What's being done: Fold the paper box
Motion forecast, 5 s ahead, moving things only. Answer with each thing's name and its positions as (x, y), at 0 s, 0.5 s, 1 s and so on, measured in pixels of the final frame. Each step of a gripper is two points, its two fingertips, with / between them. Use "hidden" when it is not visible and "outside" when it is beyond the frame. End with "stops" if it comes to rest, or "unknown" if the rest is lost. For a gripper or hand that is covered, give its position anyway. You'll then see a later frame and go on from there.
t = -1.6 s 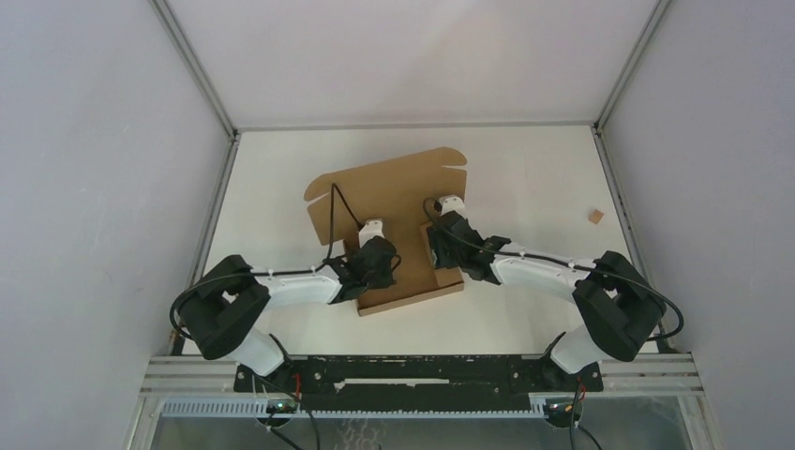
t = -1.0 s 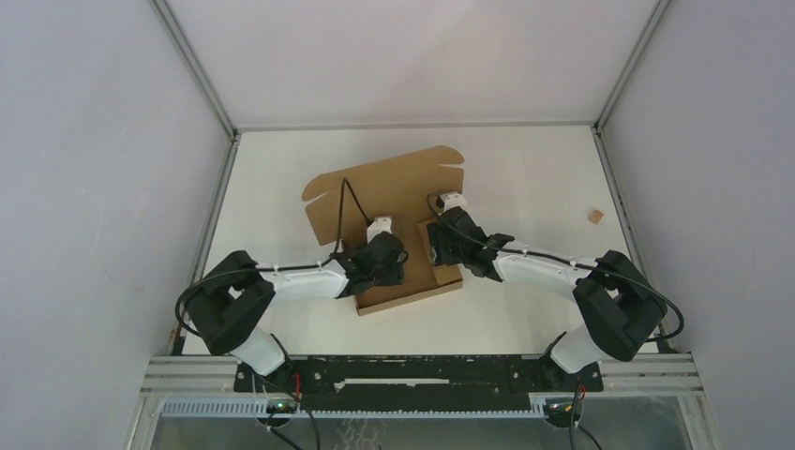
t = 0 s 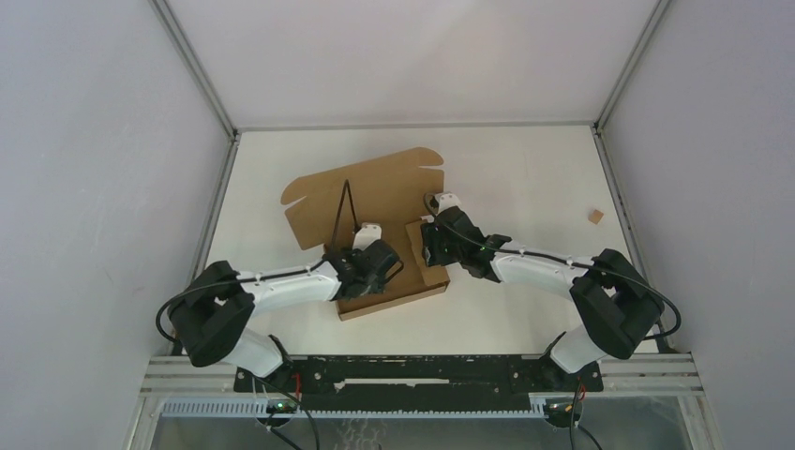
brown cardboard box: (369, 230) (374, 226) (378, 222) (376, 218) (376, 217) (376, 218) (379, 218) (382, 219) (386, 220) stops
robot's right gripper: (426, 253)/(443, 248) (425, 253)/(443, 248) (420, 250)/(440, 244) (416, 240)/(439, 234) (420, 227)/(438, 223) (418, 227)/(433, 225) (431, 228)/(432, 227) (432, 240)/(440, 236) (443, 248)/(445, 247) (449, 249)/(451, 249) (445, 251)/(456, 248)

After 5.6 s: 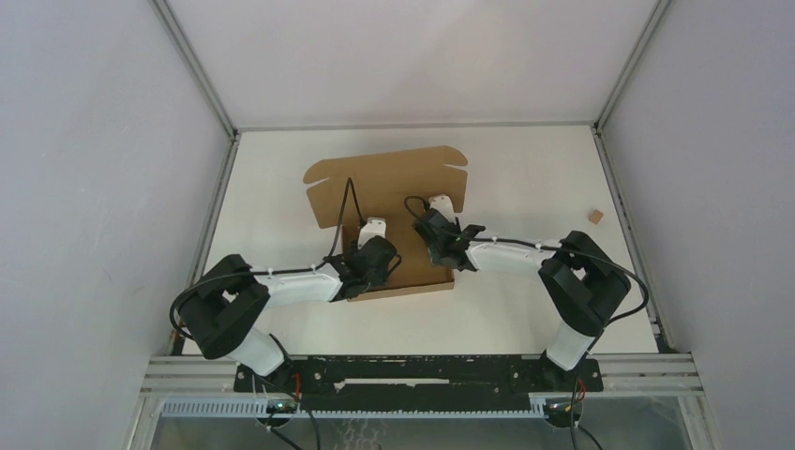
robot's right gripper: (439, 254)/(453, 251) (453, 258)/(455, 257) (452, 252)/(466, 251) (441, 232)/(454, 230) (443, 227)/(453, 226) (446, 223)/(449, 223) (440, 224)/(456, 222) (437, 237)/(455, 233) (449, 260)/(464, 256) (454, 251)/(460, 250) (450, 242)/(472, 239)

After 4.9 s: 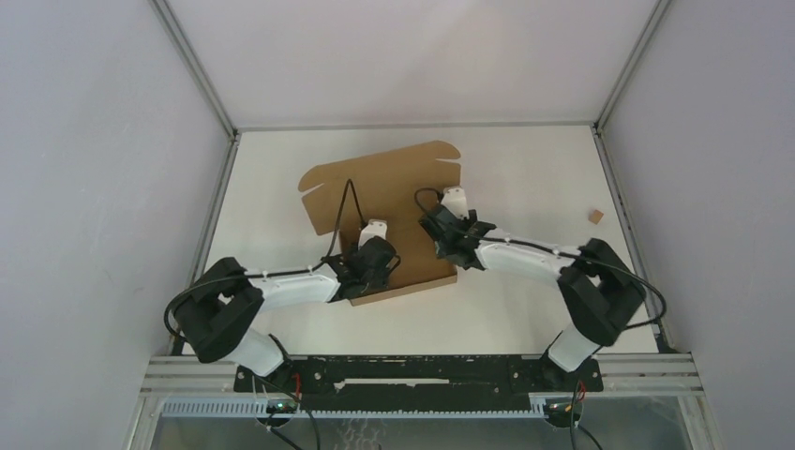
robot's left gripper: (366, 271)/(383, 274) (374, 253)/(394, 257) (375, 238)/(396, 242) (371, 239)/(403, 243) (372, 238)/(406, 242) (373, 240)/(406, 244) (375, 243)/(408, 247) (376, 242)/(409, 247) (377, 243)/(410, 247) (364, 235)/(399, 239) (330, 237)/(367, 237)
robot's right gripper: (450, 244)/(472, 240) (473, 220)/(499, 221) (541, 220)/(565, 233) (585, 219)/(605, 237) (586, 215)/(605, 229) (590, 204)/(607, 215) (587, 204)/(604, 214) (593, 213)/(609, 222) (597, 215)/(604, 219) (544, 200)/(551, 203) (442, 215)/(451, 214)

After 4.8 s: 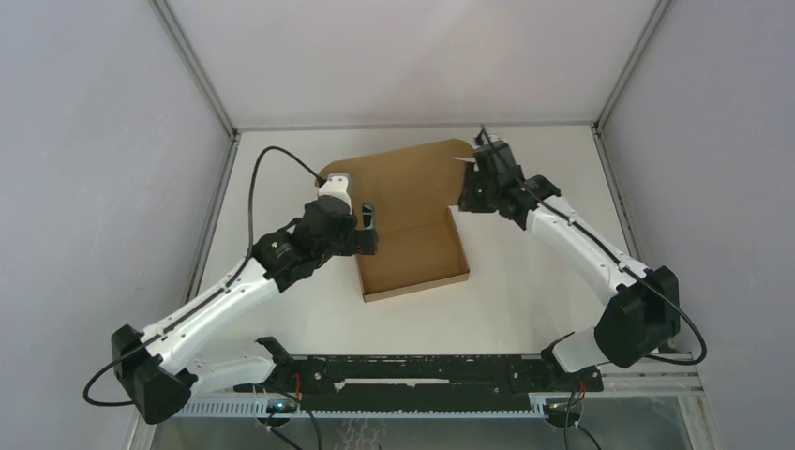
brown cardboard box: (401, 216) (401, 216) (401, 216) (401, 216) (401, 216) (403, 207) (404, 199) stops
small wooden cube: hidden hidden hidden (440, 272) (440, 272) (440, 263) (441, 255) stops
robot's left gripper: (339, 233)/(375, 234) (319, 245)/(356, 241) (317, 266)/(352, 259) (334, 277)/(365, 272) (360, 295)/(391, 292) (360, 289)/(391, 284) (360, 266)/(391, 257) (351, 264)/(382, 257) (342, 250)/(375, 240) (339, 280)/(371, 273) (342, 293)/(373, 287)
robot's right gripper: (464, 202)/(473, 202) (413, 244)/(429, 241) (422, 237)/(440, 232) (461, 266)/(478, 262) (465, 298)/(483, 295) (455, 287)/(472, 285) (460, 279)/(477, 278) (463, 277)/(480, 277) (464, 276)/(481, 275) (458, 268)/(489, 265) (457, 272)/(489, 269)

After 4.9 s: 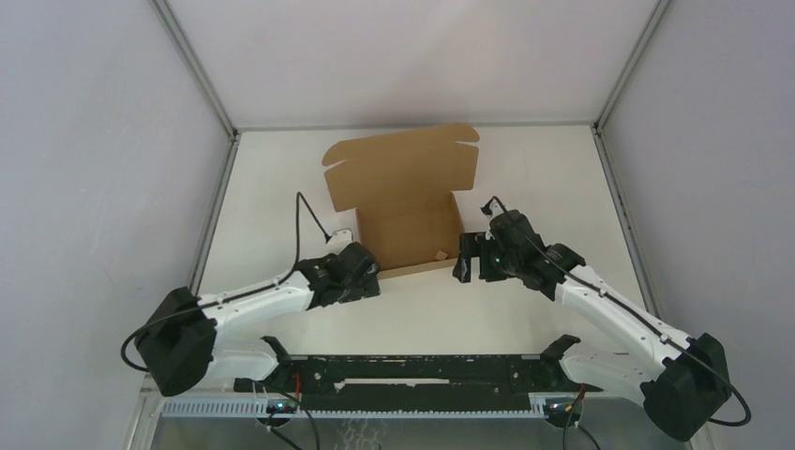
robot's left gripper: (341, 293)/(373, 286) (344, 278)/(375, 271) (333, 260)/(367, 252) (309, 204)/(344, 196) (304, 170)/(339, 169) (306, 151)/(339, 157) (317, 155)/(345, 163) (322, 156)/(344, 162) (323, 148)/(344, 155) (325, 151)/(346, 158) (329, 154)/(345, 159)
robot's right gripper: (456, 272)/(488, 269) (470, 267)/(503, 267) (486, 245)/(497, 246) (492, 180)/(527, 184) (481, 173)/(507, 168) (470, 144)/(492, 134) (467, 156)/(484, 147) (467, 155)/(484, 146) (469, 149)/(481, 141) stops

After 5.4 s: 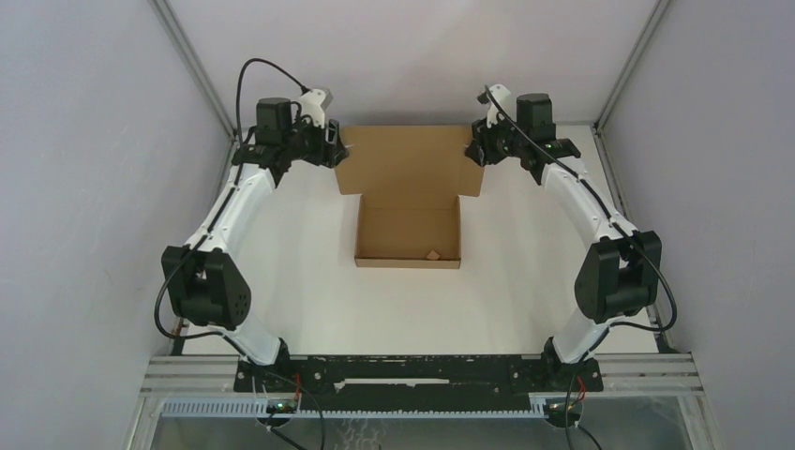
robot's left gripper: (330, 146)/(347, 153) (335, 147)/(348, 152) (340, 151)/(348, 155) (340, 149)/(347, 152) (340, 149)/(347, 152) (338, 146)/(348, 150) (339, 146)/(347, 148) (340, 146)/(346, 148) (342, 148)/(345, 149) stops
robot's right gripper: (466, 152)/(476, 146) (465, 154)/(474, 148) (464, 155)/(473, 149) (466, 155)/(473, 150) (466, 155)/(476, 149) (468, 156)/(478, 150) (471, 153)/(478, 148) (472, 152)/(476, 149) (470, 152)/(473, 151) (468, 154)/(468, 153) (462, 156)/(462, 156)

